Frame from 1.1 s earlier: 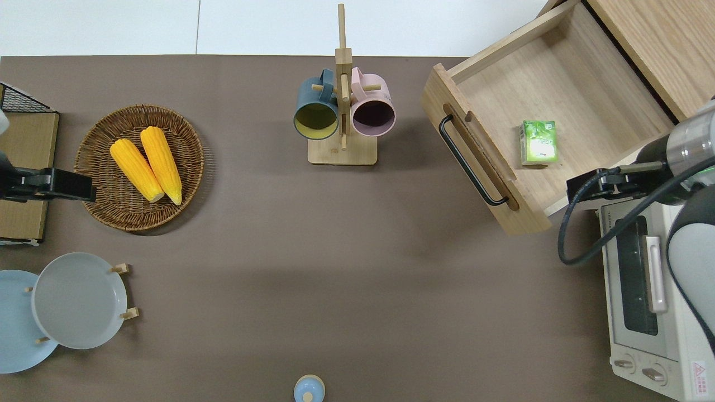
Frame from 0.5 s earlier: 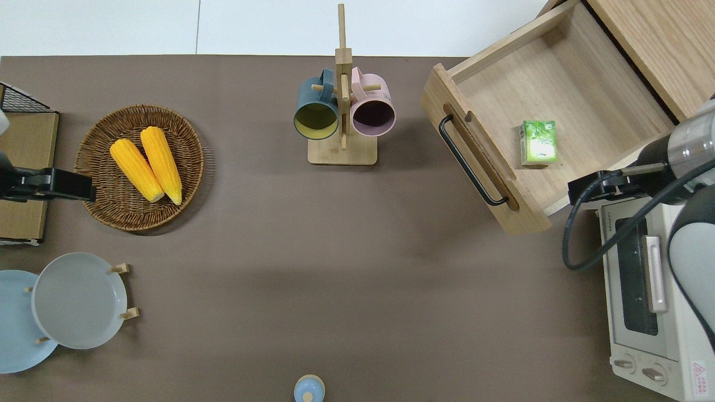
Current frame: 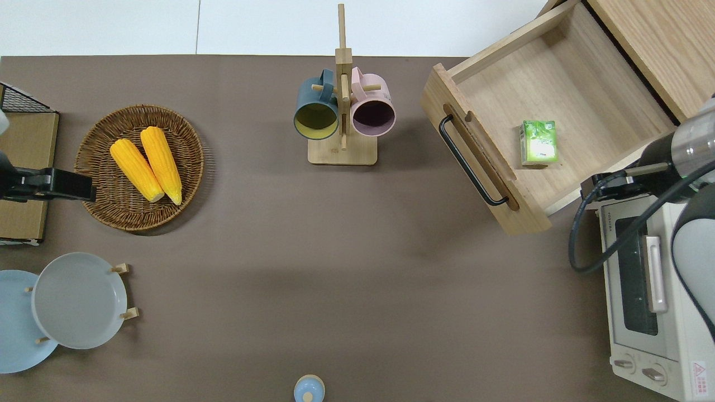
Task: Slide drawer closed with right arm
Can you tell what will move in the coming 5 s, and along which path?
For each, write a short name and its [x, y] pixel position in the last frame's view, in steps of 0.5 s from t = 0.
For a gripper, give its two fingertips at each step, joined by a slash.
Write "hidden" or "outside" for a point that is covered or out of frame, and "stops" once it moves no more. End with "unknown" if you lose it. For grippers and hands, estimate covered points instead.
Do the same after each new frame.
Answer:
wooden drawer with black handle: [547, 117] [547, 117] [547, 117] [547, 117] [547, 117] [547, 117] [549, 116] [551, 115] [560, 110] [585, 96] [614, 78]
right gripper: [583, 183]/[585, 197] [589, 184]/[591, 198] [595, 186]/[598, 200] [524, 193]/[528, 207] [450, 190]/[456, 202] [443, 174]/[450, 186] [461, 161]/[468, 172] [479, 150]/[486, 162] [501, 138]/[508, 149] [532, 121]/[539, 132] [568, 101]/[575, 112]

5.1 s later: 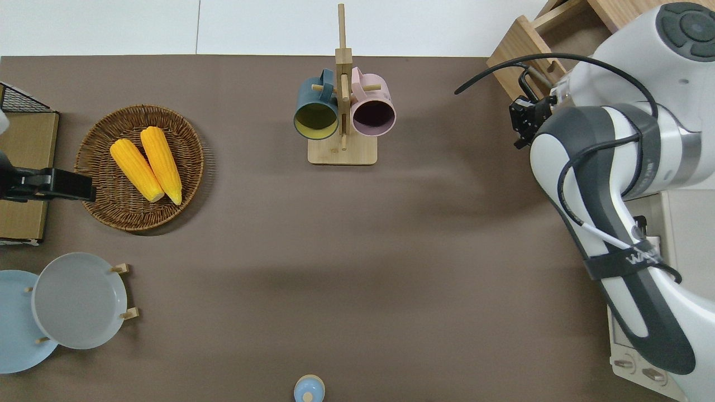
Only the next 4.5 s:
wooden drawer with black handle: [618, 76] [641, 63] [657, 53] stops
right gripper: [573, 98]/[580, 109] [601, 86]/[608, 97] [620, 79]/[627, 90] [624, 77]/[631, 88] [624, 78]/[631, 89] [614, 93]/[621, 104] [604, 107]/[611, 119] [591, 128]/[597, 140] [570, 162]/[574, 176] [581, 179]/[585, 193]

